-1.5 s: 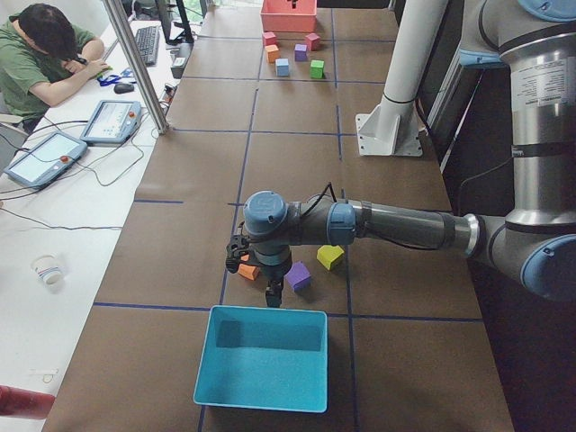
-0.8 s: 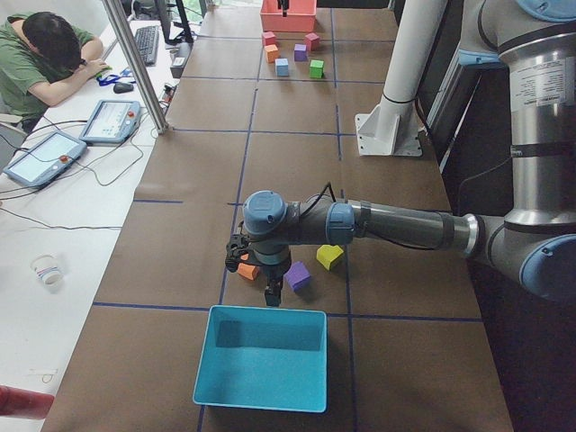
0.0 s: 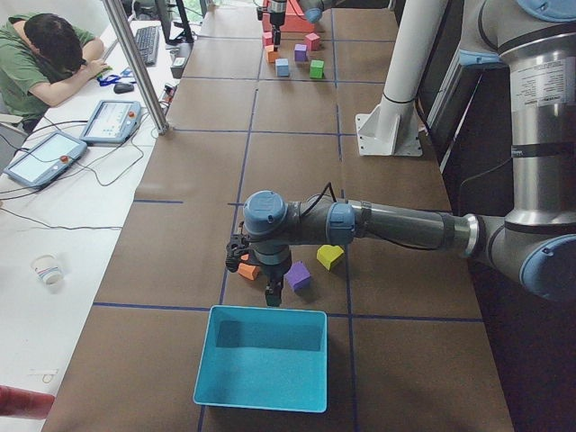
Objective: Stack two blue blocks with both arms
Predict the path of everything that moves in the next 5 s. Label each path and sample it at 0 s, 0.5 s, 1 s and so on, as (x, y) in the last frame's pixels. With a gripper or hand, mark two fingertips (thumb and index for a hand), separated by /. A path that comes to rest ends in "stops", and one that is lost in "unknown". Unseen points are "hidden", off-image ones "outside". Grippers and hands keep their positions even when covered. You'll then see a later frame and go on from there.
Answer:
light blue block: (282, 67) (282, 67) (282, 67) (280, 70) (276, 75) (272, 80) (269, 91) (270, 111) (270, 127) stops
hand on the left: (101, 61)/(111, 67) (101, 61)/(111, 67) (101, 61)/(111, 67) (90, 59)/(99, 64) (69, 54)/(76, 60) (48, 50)/(53, 55) (38, 54)/(43, 59) (46, 72)/(52, 77) (52, 84)/(58, 87) (43, 64)/(49, 68) (39, 54)/(45, 57)
robot's right gripper: (276, 52)/(274, 44) (280, 62)/(278, 53) (283, 66)/(281, 57) (286, 70)/(284, 61) (286, 72)/(284, 65) (279, 75)/(278, 70) (268, 100)/(269, 93) (268, 126)/(270, 117) (272, 133)/(274, 125) (271, 133)/(273, 119) (261, 109)/(262, 96)

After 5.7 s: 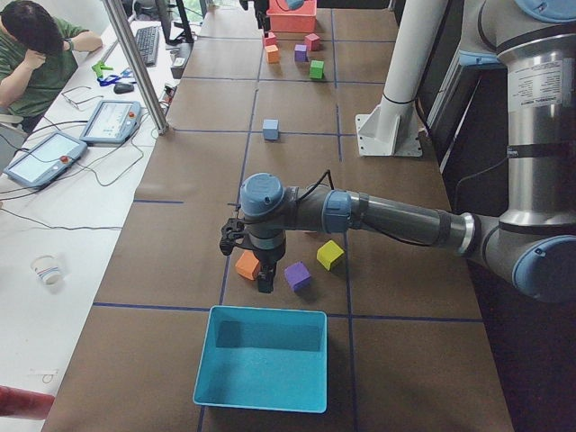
light blue block: hidden hidden hidden (259, 222) (259, 222) (259, 222) (259, 222) (260, 221) (260, 219) (260, 181) (259, 139)
hand on the left: (40, 53)/(46, 57) (41, 53)/(46, 57) (41, 52)/(47, 57) (42, 52)/(47, 57) (42, 53)/(48, 57) (43, 53)/(49, 58) (36, 56)/(42, 60) (28, 56)/(35, 60) (21, 54)/(28, 59) (33, 60)/(39, 65) (46, 68)/(52, 72)
hand on the right: outside outside outside outside outside outside (57, 45)/(52, 49) (57, 42)/(53, 46) (58, 37)/(53, 40) (60, 45)/(56, 49) (63, 55)/(59, 59)
robot's left gripper: (269, 289)/(276, 258) (248, 273)/(259, 244) (244, 250)/(256, 224) (256, 230)/(266, 209) (249, 227)/(258, 206) (255, 227)/(264, 207) (255, 229)/(263, 210) (258, 232)/(264, 213) (261, 228)/(265, 214) (257, 191)/(260, 181) (261, 140)/(262, 130)
robot's right gripper: (268, 37)/(262, 29) (291, 11)/(284, 5) (296, 8)/(291, 2) stops

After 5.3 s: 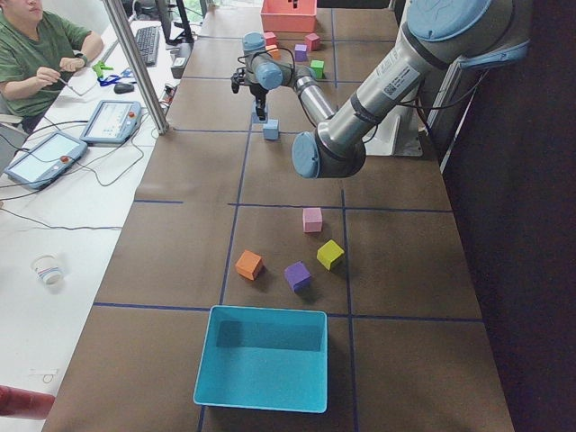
hand on the left: (55, 72)/(60, 77) (45, 45)/(46, 44) (35, 17)/(32, 11) (28, 8)/(28, 3) (22, 4)/(28, 1) (38, 2)/(45, 4) (41, 8)/(44, 8) (36, 16)/(32, 14) (32, 25)/(20, 19) (33, 29)/(17, 23) (38, 30)/(19, 25)
hand on the right: (64, 60)/(60, 66) (66, 61)/(62, 67) (68, 62)/(64, 68) (68, 61)/(64, 68) (68, 60)/(64, 67) (69, 62)/(65, 68) (70, 62)/(67, 69) (72, 63)/(69, 69) stops
robot's left gripper: (263, 121)/(264, 112) (270, 120)/(271, 112) (272, 124)/(273, 116) (272, 125)/(273, 114) (271, 121)/(273, 107) (264, 124)/(267, 109) (254, 170)/(262, 153) (245, 242)/(257, 218) (255, 299)/(267, 269) (265, 331)/(273, 298) (269, 341)/(276, 307)

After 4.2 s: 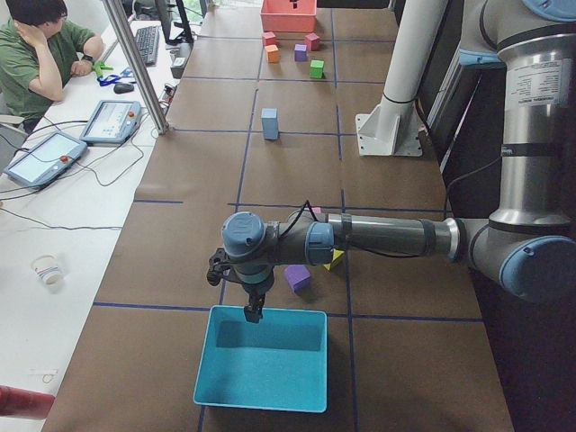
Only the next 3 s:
hand on the left: (30, 28)/(15, 22) (35, 29)/(17, 24) (38, 31)/(19, 26) (39, 34)/(19, 28) (40, 37)/(20, 30) stops
robot's left gripper: (260, 315)/(269, 283) (267, 337)/(275, 304) stops

